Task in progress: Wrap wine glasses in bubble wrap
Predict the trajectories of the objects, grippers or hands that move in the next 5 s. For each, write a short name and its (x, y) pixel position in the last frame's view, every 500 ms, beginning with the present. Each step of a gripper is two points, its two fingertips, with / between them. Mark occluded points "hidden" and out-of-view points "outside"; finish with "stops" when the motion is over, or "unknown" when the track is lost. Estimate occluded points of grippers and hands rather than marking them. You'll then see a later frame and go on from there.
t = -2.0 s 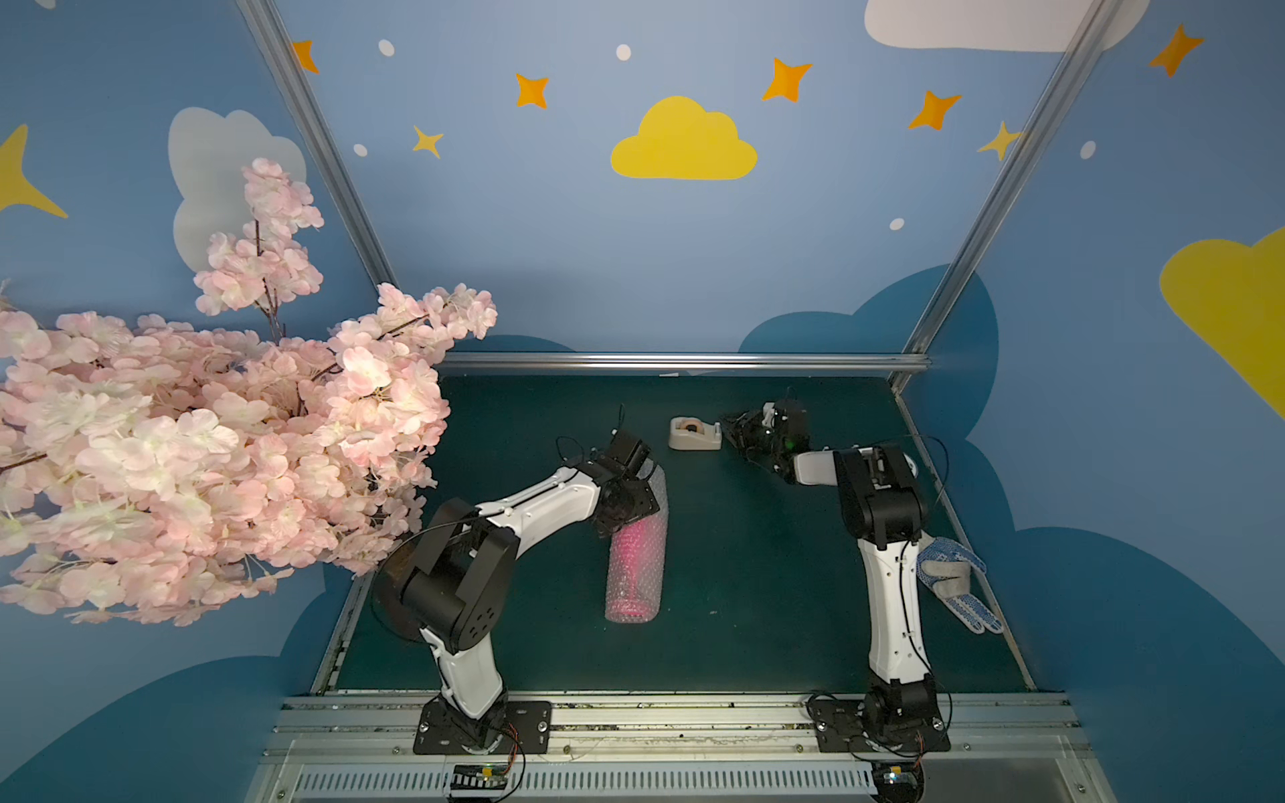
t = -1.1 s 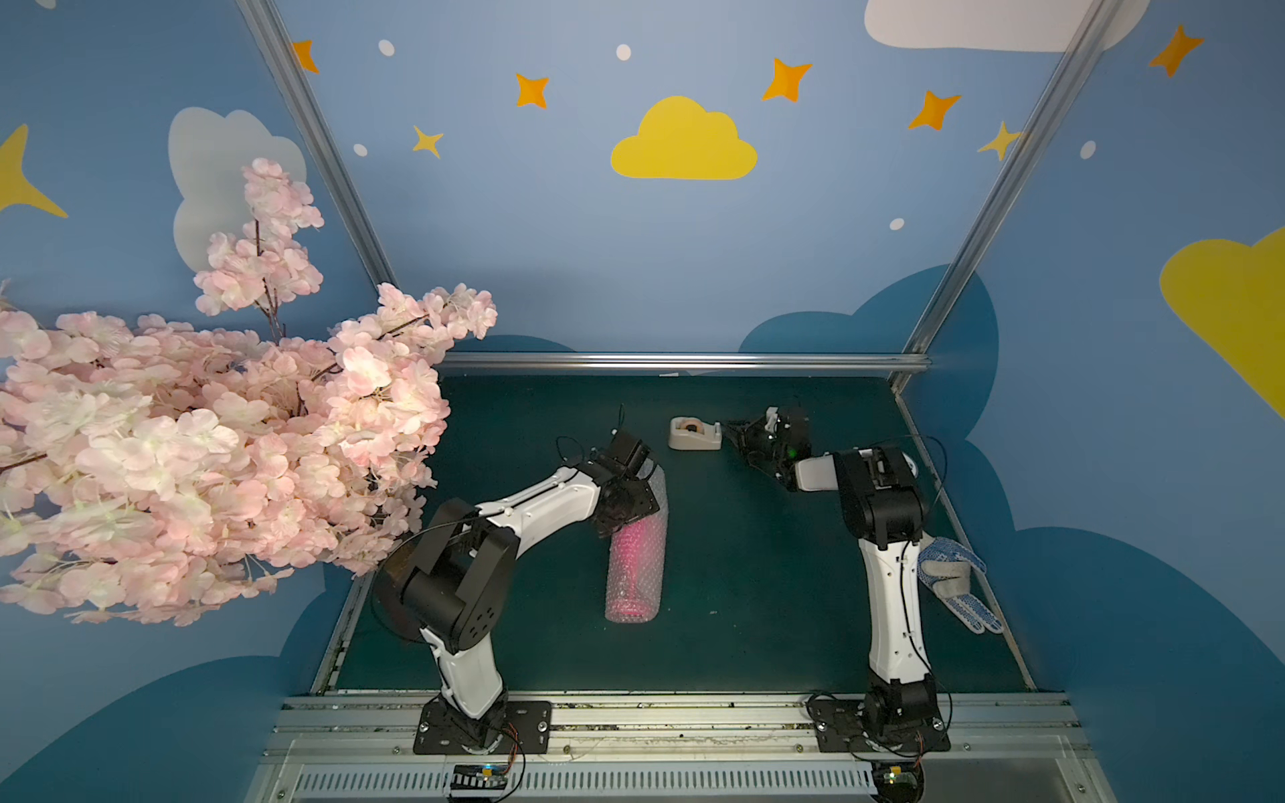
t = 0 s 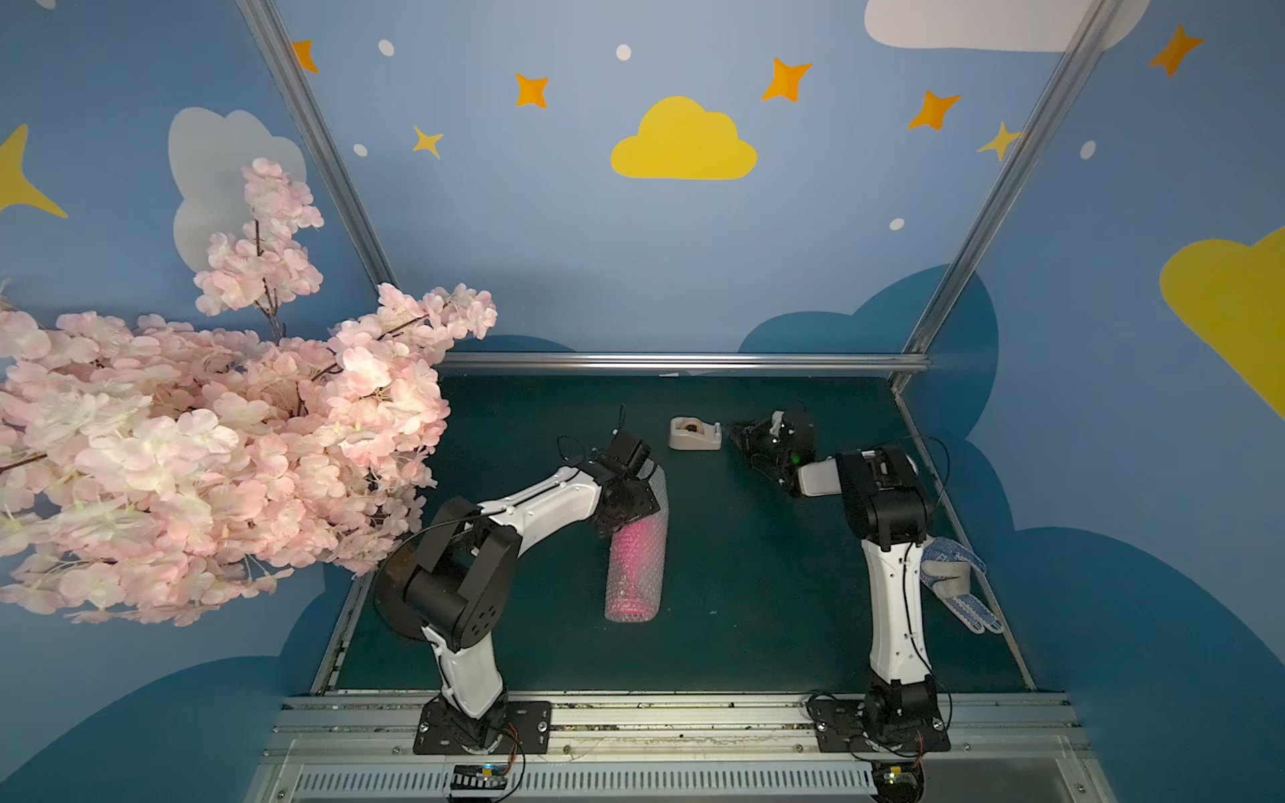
robot's right gripper: (730, 423)/(730, 430) (726, 424)/(727, 429) (726, 427)/(726, 428) (728, 426)/(728, 427) (727, 429)/(727, 429) (727, 431)/(727, 431) (726, 433)/(726, 433) (729, 438)/(729, 438) (750, 438)/(750, 438) (697, 485)/(697, 485) (658, 523)/(658, 523)

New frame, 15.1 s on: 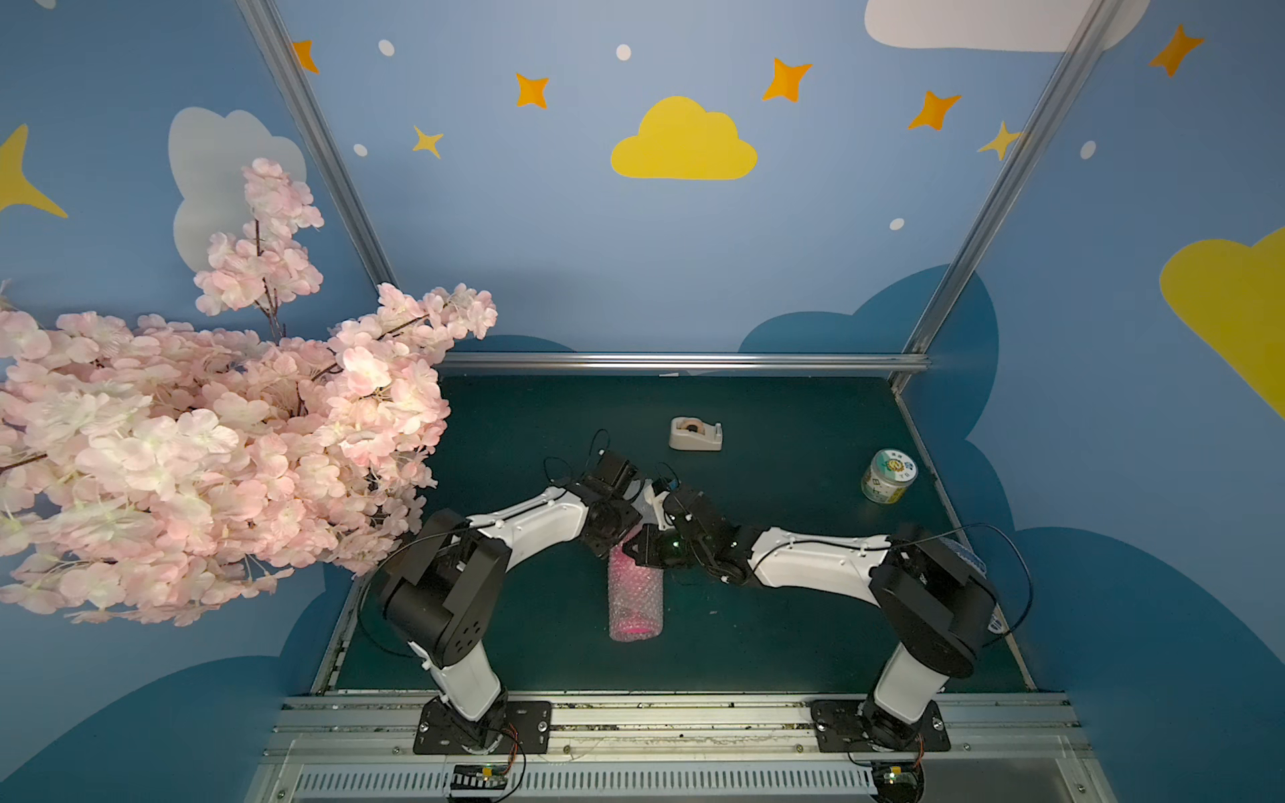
pink wine glass in bubble wrap: (635, 558) (635, 558) (635, 558) (635, 558) (635, 558) (635, 558) (636, 557) (636, 556) (640, 544) (649, 513) (656, 484)
robot's left gripper: (611, 541)/(630, 520) (611, 541)/(631, 520) (611, 541)/(630, 520) (610, 541)/(630, 520) (610, 540)/(630, 520) (610, 538)/(631, 518) (605, 528)/(640, 503) (583, 515)/(621, 493) (606, 568)/(634, 550) (619, 549)/(639, 537) (635, 494)/(656, 493)
robot's right gripper: (624, 549)/(624, 549) (623, 551)/(624, 551) (620, 547)/(622, 548) (619, 557)/(622, 557) (636, 544)/(640, 545) (633, 545)/(641, 547) (665, 542)/(691, 553) (657, 535)/(680, 550) (643, 554)/(665, 567) (635, 545)/(652, 557) (647, 505)/(669, 499)

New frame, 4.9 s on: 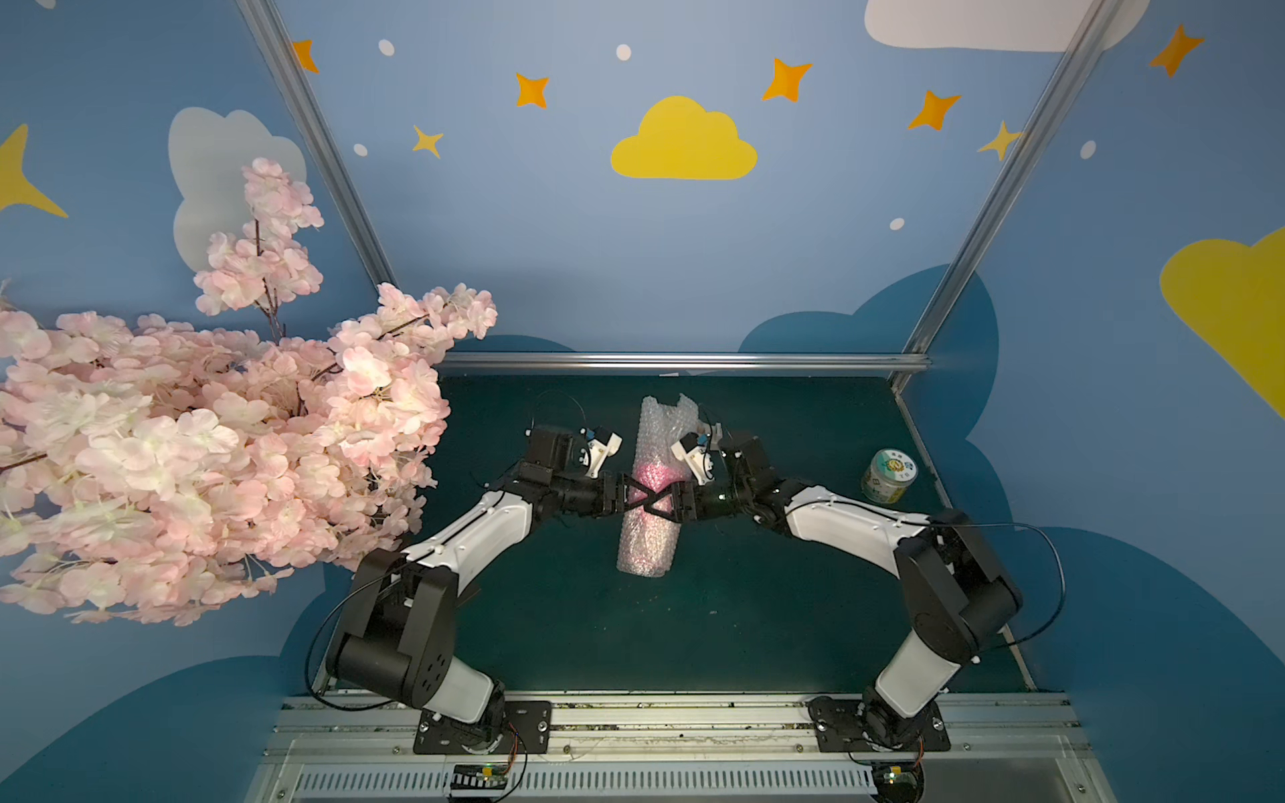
pink wine glass in bubble wrap: (657, 488) (652, 491) (646, 510) (646, 510) (646, 510) (646, 508) (647, 511) (649, 516) (664, 492) (679, 468) (684, 470)
robot's left gripper: (635, 500)/(654, 497) (626, 489)/(654, 495) (609, 494)/(642, 507) (614, 483)/(654, 495) (611, 508)/(649, 532) (618, 505)/(650, 526) (630, 479)/(668, 503) (620, 513)/(653, 536) (640, 488)/(667, 506) (665, 480)/(692, 500) (678, 479)/(705, 502)
robot's right gripper: (643, 509)/(664, 507) (643, 520)/(665, 500) (643, 542)/(669, 516) (711, 493)/(745, 492) (720, 503)/(753, 508) (706, 511)/(736, 515) (723, 481)/(745, 493) (728, 489)/(749, 502) (714, 502)/(734, 515) (714, 459)/(726, 469) (699, 449)/(711, 463)

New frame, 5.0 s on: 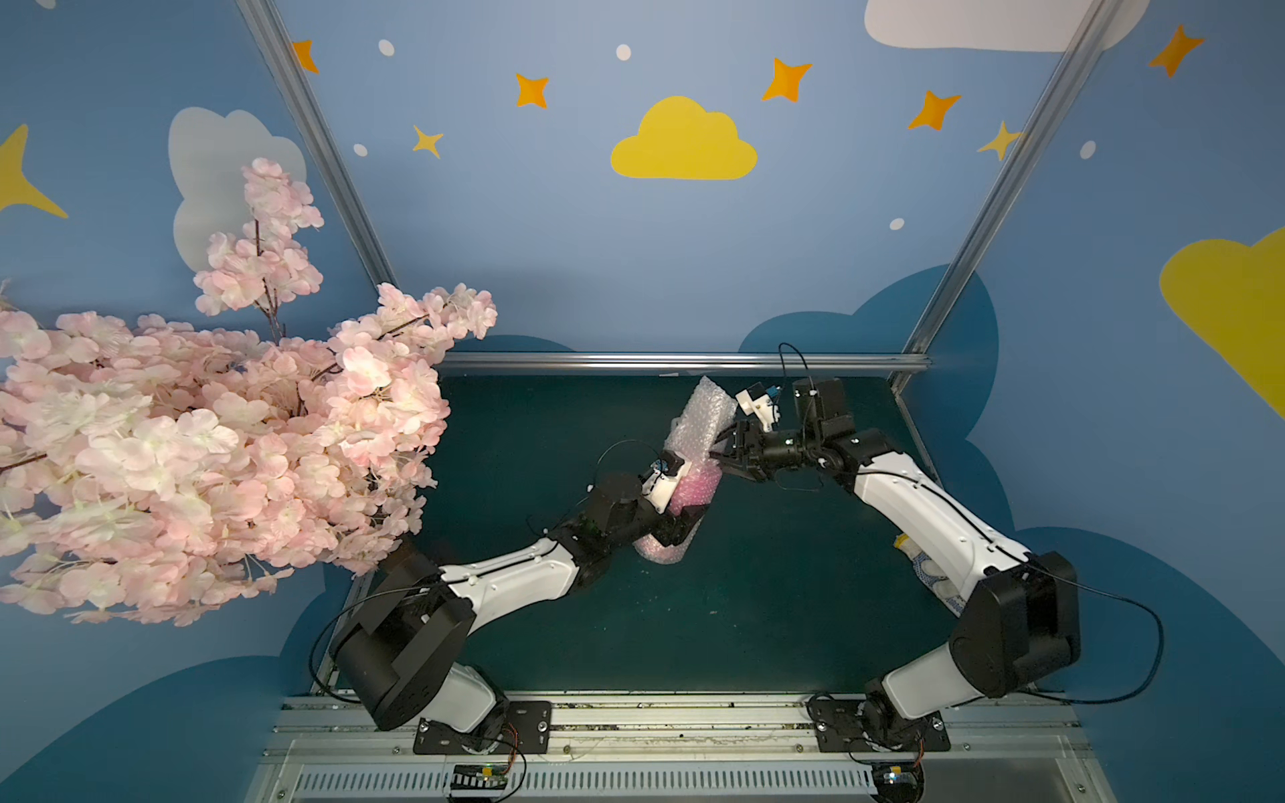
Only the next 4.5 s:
pink wine glass in bubble wrap: (685, 470) (686, 467) (690, 466) (694, 470) (703, 481) (707, 496) (692, 510) (684, 514) (682, 516) (675, 523)
robot's left gripper: (678, 480)/(705, 502) (674, 471)/(701, 494) (678, 472)/(704, 498) (677, 465)/(710, 499) (663, 476)/(702, 511) (640, 466)/(683, 470) (645, 500)/(683, 493) (655, 509)/(682, 506) (651, 510)/(678, 509) (640, 510)/(668, 509)
robot's right gripper: (699, 451)/(711, 464) (719, 462)/(737, 478) (688, 466)/(701, 480) (702, 480)/(705, 482) (730, 490)/(732, 491) (714, 511)/(720, 510) (705, 510)/(711, 509) (693, 509)/(711, 507) (709, 464)/(732, 467) (674, 508)/(693, 507)

